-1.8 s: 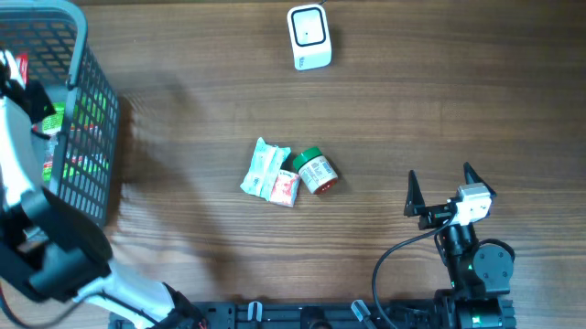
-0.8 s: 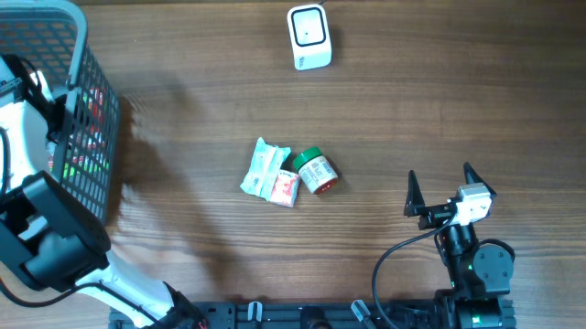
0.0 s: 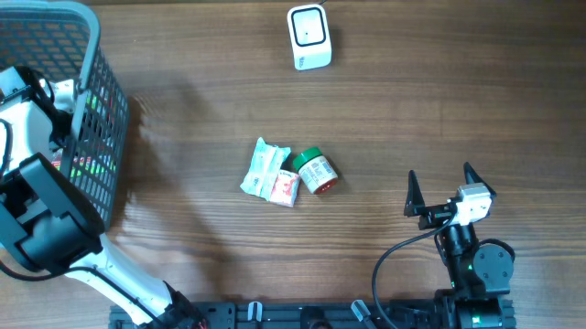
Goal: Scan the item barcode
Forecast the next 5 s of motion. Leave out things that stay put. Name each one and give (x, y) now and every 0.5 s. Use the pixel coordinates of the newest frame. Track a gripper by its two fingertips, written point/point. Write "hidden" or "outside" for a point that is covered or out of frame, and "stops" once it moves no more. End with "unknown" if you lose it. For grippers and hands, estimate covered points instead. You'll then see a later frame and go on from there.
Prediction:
green snack bag: (80, 137) (80, 137) (80, 137) (81, 137) (80, 136) (79, 131) (49, 112) (40, 91) (128, 116) (220, 172) (226, 186)
red stick sachet: (99, 111) (99, 111) (99, 111) (99, 111) (98, 109) (93, 102) hidden hidden (44, 53) hidden hidden
robot's left gripper: (73, 137)/(114, 128) (82, 134)/(100, 131) (71, 136)/(108, 128) (70, 133)/(111, 125) (73, 136)/(114, 129) (81, 133)/(84, 133) (46, 107)/(47, 107) outside (123, 110)/(124, 110) (230, 163)/(231, 163) (220, 178)/(262, 176)

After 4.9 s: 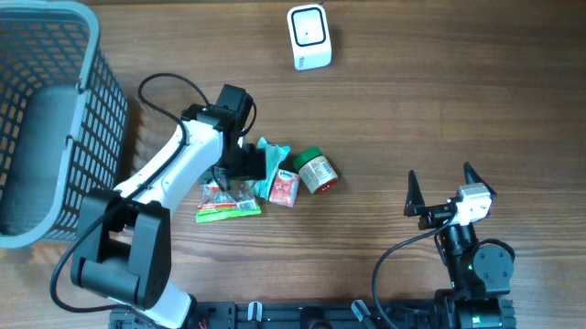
robot's left gripper: (220, 177)/(260, 176) (219, 167)/(262, 165) (193, 150)/(240, 146) (104, 126)/(158, 105) stops
robot's right gripper: (410, 173)/(461, 164) (410, 173)/(460, 164) (410, 173)/(460, 164) (410, 173)/(460, 164) (410, 173)/(460, 164) (410, 173)/(460, 164) (410, 173)/(460, 164) (410, 173)/(460, 164) (415, 169)/(452, 169) (418, 168)/(452, 171) (426, 151)/(472, 166)

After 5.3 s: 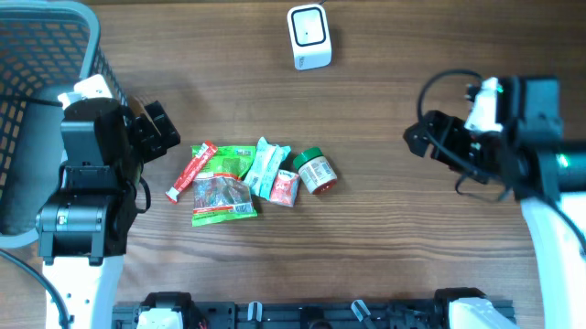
jar with green lid: (315, 171) (315, 171) (315, 171) (315, 171) (315, 171) (315, 171) (315, 171) (315, 171) (315, 171) (315, 166) (320, 157)
robot's right gripper: (402, 135)/(442, 153) (358, 156)/(397, 162) (331, 159)/(371, 156) (331, 159)/(370, 157) (311, 138)/(349, 132) (294, 155)/(329, 141) (297, 158)/(331, 143) (295, 166)/(327, 152) (294, 166)/(320, 154) (295, 161)/(319, 149) (300, 139)/(330, 131)

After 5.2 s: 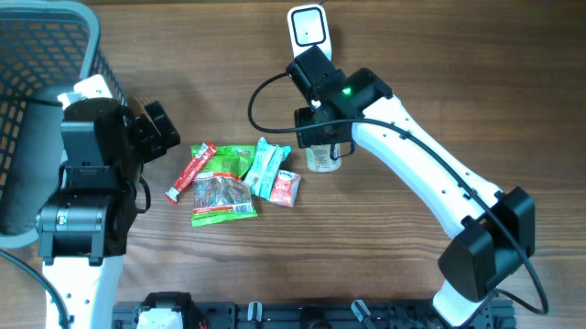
jar with green lid: (323, 153) (348, 154) (358, 156) (350, 157) (351, 173) (351, 174) (351, 174) (355, 176) (355, 176) (356, 174) (351, 171)
robot's right gripper: (305, 135)/(336, 130) (340, 133)/(376, 131) (345, 150)/(375, 149) (335, 154)/(363, 151) (334, 162)/(377, 159) (354, 128)/(404, 130) (336, 157)/(379, 154) (336, 173)/(370, 168) (338, 177)/(369, 170) (338, 169)/(366, 169) (330, 168)/(367, 167)

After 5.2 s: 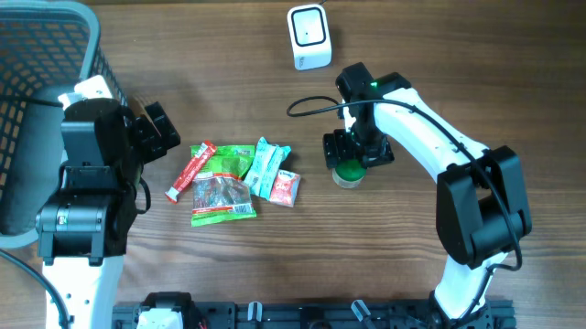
robot's right gripper: (329, 167)/(367, 165) (328, 170)/(360, 164) (325, 157)/(355, 160) (324, 171)/(357, 166) (324, 167)/(355, 167) (324, 169)/(358, 163) (322, 162)/(361, 154) (329, 158)/(356, 153) (326, 170)/(359, 162) (326, 168)/(358, 161) (327, 171)/(358, 168)

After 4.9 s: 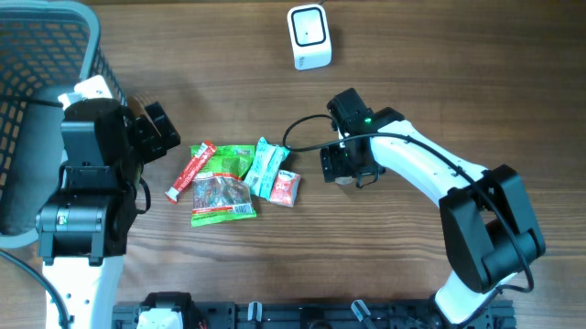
jar with green lid: (345, 167) (342, 167) (341, 167) (343, 167) (343, 167) (343, 167) (343, 167) (343, 167) (343, 167) hidden (335, 77)
robot's right gripper: (327, 173)/(360, 169) (325, 173)/(356, 169) (324, 173)/(358, 168) (326, 171)/(357, 165) (328, 171)/(359, 163) (330, 171)/(360, 162) (327, 172)/(359, 163) (327, 172)/(358, 164) (328, 173)/(356, 165) (331, 157)/(361, 150) (320, 95)/(355, 87)

